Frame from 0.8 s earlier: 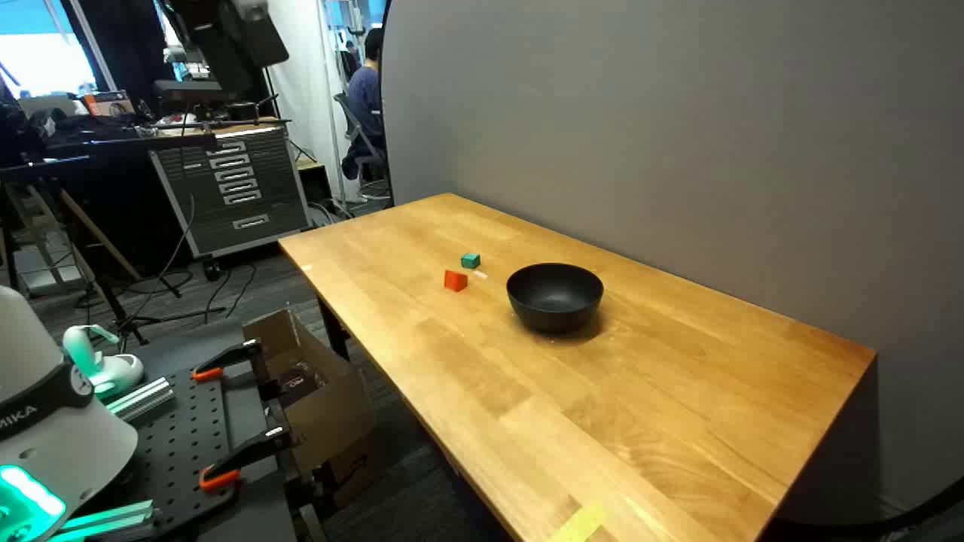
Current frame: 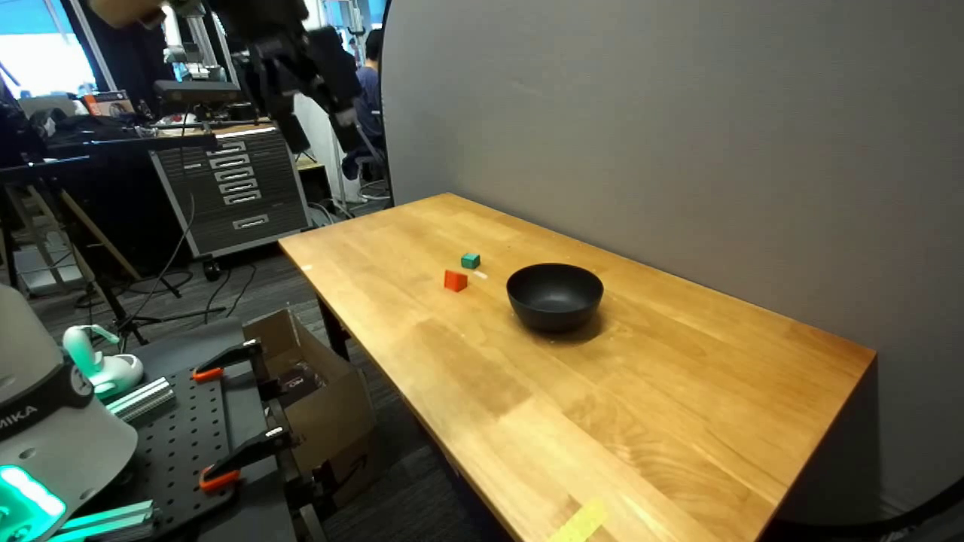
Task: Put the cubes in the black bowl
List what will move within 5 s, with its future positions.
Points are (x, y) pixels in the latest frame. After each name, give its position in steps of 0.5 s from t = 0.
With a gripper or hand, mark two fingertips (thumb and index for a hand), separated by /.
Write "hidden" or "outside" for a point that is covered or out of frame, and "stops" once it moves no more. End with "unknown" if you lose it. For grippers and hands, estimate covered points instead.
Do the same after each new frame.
red block: (455, 280) (455, 280) (455, 280) (455, 280) (455, 280) (454, 280) (459, 276) (487, 262) (512, 259) (551, 304) (565, 303)
operator's hand: outside outside outside outside (7, 199)/(25, 212) (4, 207)/(16, 216) (3, 220)/(9, 224) outside (6, 235)/(20, 241) (2, 221)/(8, 227) outside
gripper: (353, 148)/(305, 152) (375, 212)/(327, 205) (394, 242)/(350, 238) (451, 276)/(411, 271) (463, 291)/(429, 283) (466, 281)/(434, 275) (466, 286)/(449, 284) (507, 271)/(488, 273) (526, 263)/(506, 266) (547, 278)/(515, 282) (510, 258)/(471, 258)

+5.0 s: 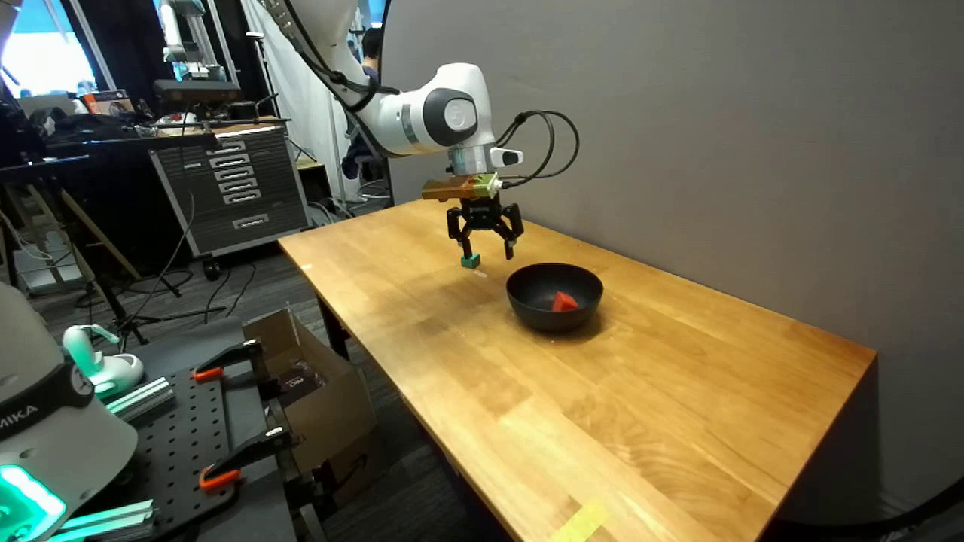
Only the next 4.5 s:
green cube: (470, 260) (470, 260) (472, 260) (481, 260) (483, 260) (483, 260) (481, 260) (478, 259) (505, 247) (547, 240)
operator's hand: outside (15, 185)/(30, 194) (19, 184)/(36, 192) (16, 180)/(33, 186) (27, 184)/(47, 196) (35, 186)/(56, 202) (29, 185)/(49, 198) (12, 186)/(28, 197) outside outside
gripper: (510, 258)/(471, 258) (466, 246)/(431, 243) (455, 256)/(422, 253) (470, 257)/(436, 258) (486, 240)/(452, 244) (496, 263)/(464, 265) (490, 266)/(469, 268) (485, 264)/(466, 265) (511, 255)/(495, 258) (569, 232)/(551, 240)

